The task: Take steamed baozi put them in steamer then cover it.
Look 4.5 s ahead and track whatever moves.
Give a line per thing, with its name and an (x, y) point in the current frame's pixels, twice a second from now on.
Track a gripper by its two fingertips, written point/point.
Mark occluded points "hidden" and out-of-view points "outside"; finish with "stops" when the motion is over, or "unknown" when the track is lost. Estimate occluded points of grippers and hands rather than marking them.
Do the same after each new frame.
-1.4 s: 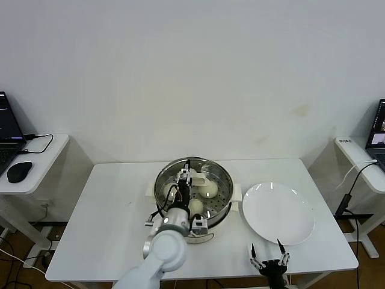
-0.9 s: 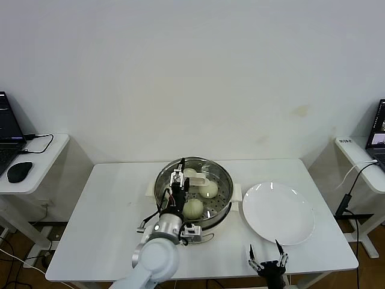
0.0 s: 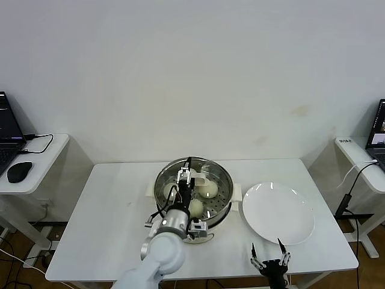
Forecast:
robot's left gripper: (191, 158)/(195, 176) (196, 159)/(197, 170) (197, 165)/(197, 167) (198, 166)/(198, 168) (198, 167)/(198, 169) (194, 162)/(195, 174) (180, 165)/(187, 183) (141, 185)/(166, 199) (107, 211)/(136, 213) (99, 222)/(126, 222)

